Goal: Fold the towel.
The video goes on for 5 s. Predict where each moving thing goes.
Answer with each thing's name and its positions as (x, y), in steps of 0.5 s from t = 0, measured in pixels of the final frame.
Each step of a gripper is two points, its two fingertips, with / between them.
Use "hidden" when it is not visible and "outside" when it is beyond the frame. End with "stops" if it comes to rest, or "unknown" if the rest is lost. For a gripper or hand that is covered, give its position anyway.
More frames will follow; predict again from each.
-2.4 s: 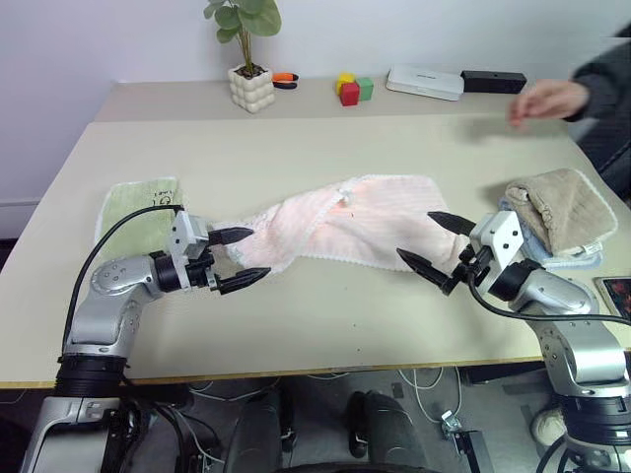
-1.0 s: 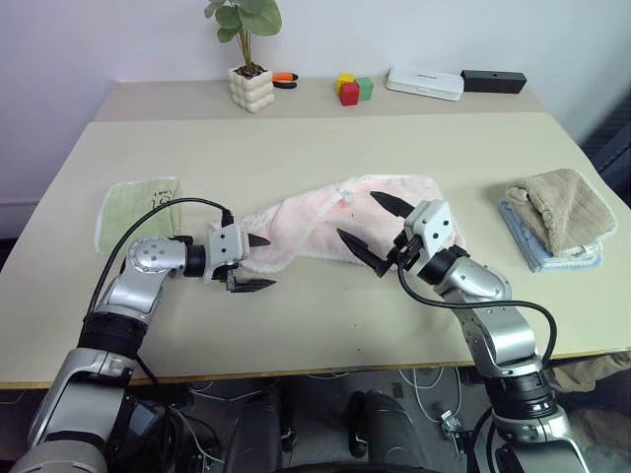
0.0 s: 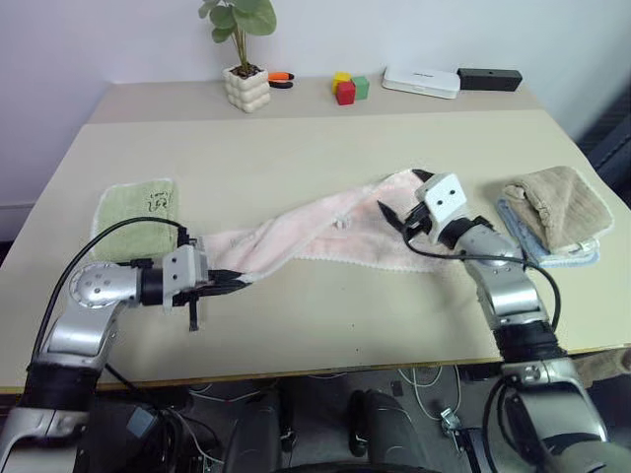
pink towel: (338, 229) (325, 236) (314, 245) (303, 254) (316, 244) (312, 233) (308, 116) (320, 180) (318, 229) (323, 234) (324, 256)
left gripper: (245, 275)/(251, 283) (235, 303)/(241, 311) (235, 327)/(241, 334) (232, 346)/(237, 354) (224, 299)/(230, 306) (216, 201)/(222, 205) (208, 33)/(214, 37) (211, 160)/(219, 168) (202, 246)/(209, 255) (207, 251)/(214, 259) (198, 275)/(205, 284)
right gripper: (411, 169)/(377, 201) (422, 156)/(397, 195) (383, 158)/(377, 197) (363, 174)/(364, 187) (389, 176)/(391, 181) (422, 178)/(424, 183) (441, 10)/(439, 17) (443, 163)/(444, 168) (438, 244)/(441, 257) (445, 257)/(446, 263) (458, 295)/(459, 300)

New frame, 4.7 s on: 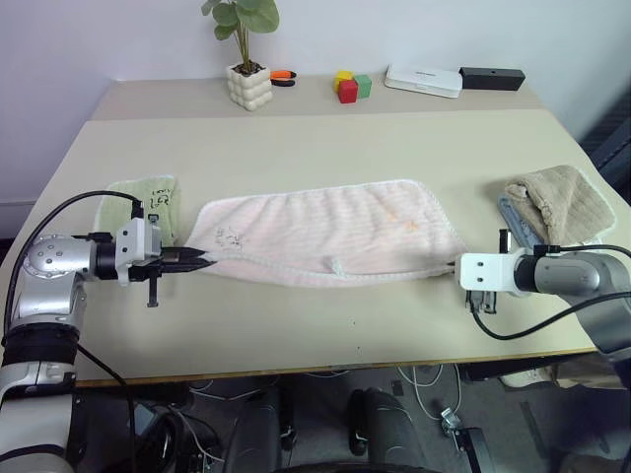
pink towel: (324, 236) (323, 270) (322, 259) (316, 250) (313, 247) (313, 245) (314, 246) (315, 246) (314, 247) (310, 249) (309, 249)
left gripper: (209, 252)/(216, 261) (190, 291)/(197, 300) (193, 258)/(201, 265) (197, 226)/(205, 231) (198, 224)/(207, 229) (196, 219)/(206, 224) (183, 197)/(210, 220) (222, 195)/(231, 198) (237, 208)/(241, 208) (223, 213)/(227, 214) (222, 208)/(226, 209)
right gripper: (448, 262)/(449, 265) (464, 316)/(466, 323) (459, 266)/(462, 274) (438, 221)/(441, 228) (428, 211)/(430, 219) (425, 208)/(427, 217) (432, 191)/(424, 234) (400, 212)/(397, 222) (391, 216)/(389, 220) (406, 219)/(404, 223) (404, 218)/(402, 222)

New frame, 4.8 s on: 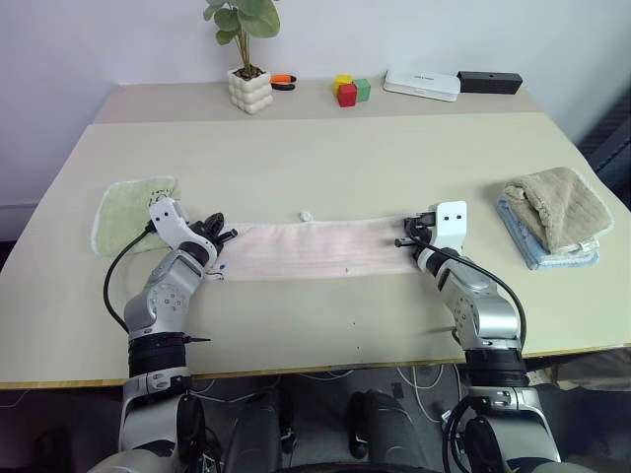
pink towel: (309, 249) (309, 249) (309, 249) (309, 249) (306, 250) (325, 246) (328, 244) (321, 243) (312, 248) stops
left gripper: (218, 213)/(222, 214) (228, 201)/(233, 201) (215, 171)/(248, 178) (241, 190)/(260, 215) (250, 191)/(267, 222) (246, 190)/(265, 221) (245, 188)/(264, 219) (245, 188)/(265, 219) (245, 190)/(266, 222) (241, 192)/(263, 223) (247, 202)/(269, 232)
right gripper: (405, 219)/(403, 223) (401, 218)/(399, 222) (454, 200)/(411, 207) (443, 240)/(445, 254) (439, 243)/(440, 252) (453, 236)/(453, 242) (419, 235)/(418, 238) (366, 232)/(363, 234) (334, 256)/(331, 259) (354, 231)/(329, 261) (352, 233)/(343, 244)

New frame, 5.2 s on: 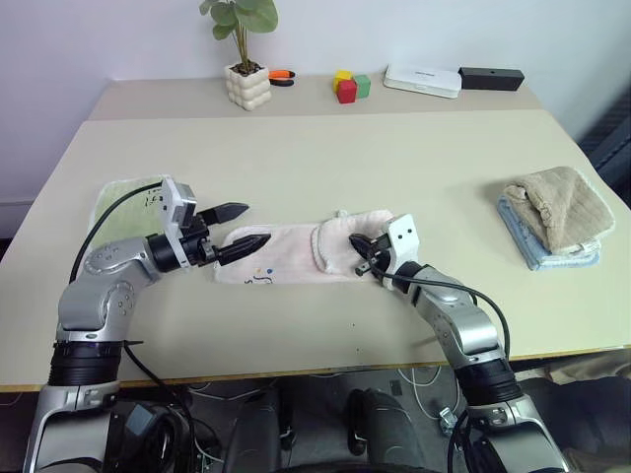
pink towel: (309, 250) (307, 250) (309, 250) (312, 250) (315, 250) (320, 247) (346, 239) (356, 242) (367, 245) (375, 247) (375, 247)
left gripper: (249, 206)/(271, 236) (252, 223)/(273, 242) (245, 244)/(263, 247) (239, 267)/(253, 252) (235, 280)/(246, 256) (249, 250)/(254, 244) (307, 208)/(313, 208) (337, 219)/(346, 232) (368, 230)/(380, 255) (385, 222)/(398, 247) (377, 212)/(384, 216)
right gripper: (351, 235)/(349, 237) (356, 224)/(323, 245) (362, 219)/(336, 247) (369, 215)/(347, 251) (376, 210)/(358, 253) (393, 210)/(371, 250) (437, 213)/(411, 250) (451, 205)/(421, 242) (465, 197)/(432, 234) (470, 181)/(436, 211) (412, 192)/(399, 200)

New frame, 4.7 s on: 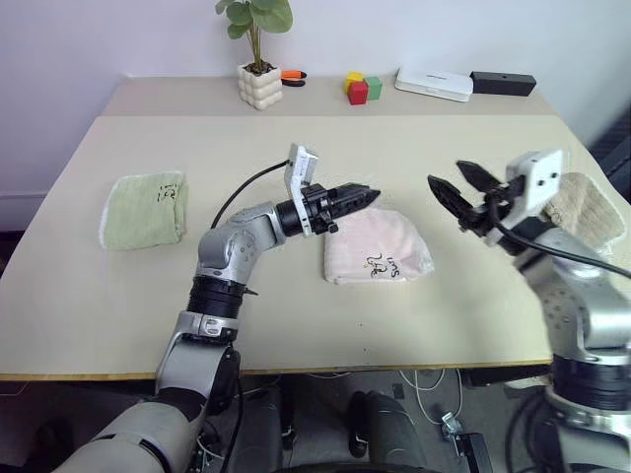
pink towel: (375, 247) (375, 247) (364, 243) (360, 242) (361, 240) (368, 240) (380, 236) (370, 216) (307, 174) (193, 136) (127, 144)
left gripper: (370, 187)/(381, 192) (383, 229)/(386, 233) (356, 217)/(361, 220) (336, 203)/(356, 207) (316, 210)/(336, 212) (335, 237)/(348, 239) (352, 246)/(360, 245) (342, 223)/(348, 220) (285, 177)/(290, 174) (184, 132)/(189, 129) (120, 140)/(125, 137)
right gripper: (456, 162)/(428, 176) (383, 212)/(380, 216) (404, 219)/(401, 223) (450, 190)/(421, 196) (452, 169)/(413, 189) (438, 195)/(410, 231) (438, 208)/(413, 250) (453, 211)/(427, 253) (446, 202)/(422, 247) (432, 198)/(412, 242) (424, 198)/(409, 241)

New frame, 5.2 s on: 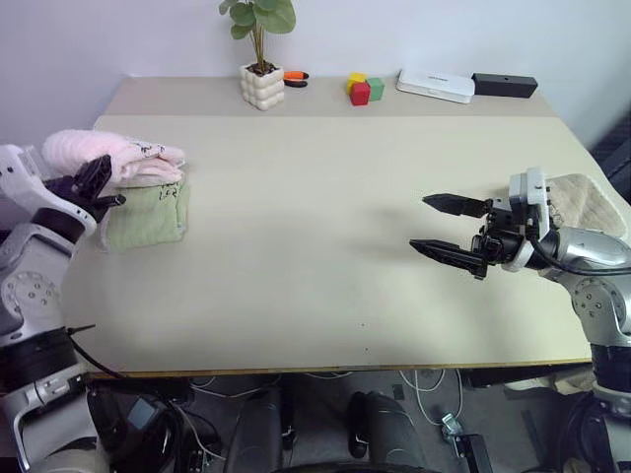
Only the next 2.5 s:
pink towel: (113, 160) (133, 197) stops
left gripper: (104, 158)/(109, 155) (139, 221)/(144, 218) (184, 245)/(200, 238) (243, 220)/(271, 232) (286, 222)/(314, 239) (290, 218)/(319, 236)
right gripper: (422, 199)/(409, 241) (418, 196)/(405, 240) (421, 195)/(409, 239) (424, 193)/(413, 241) (440, 193)/(429, 244) (446, 192)/(435, 241)

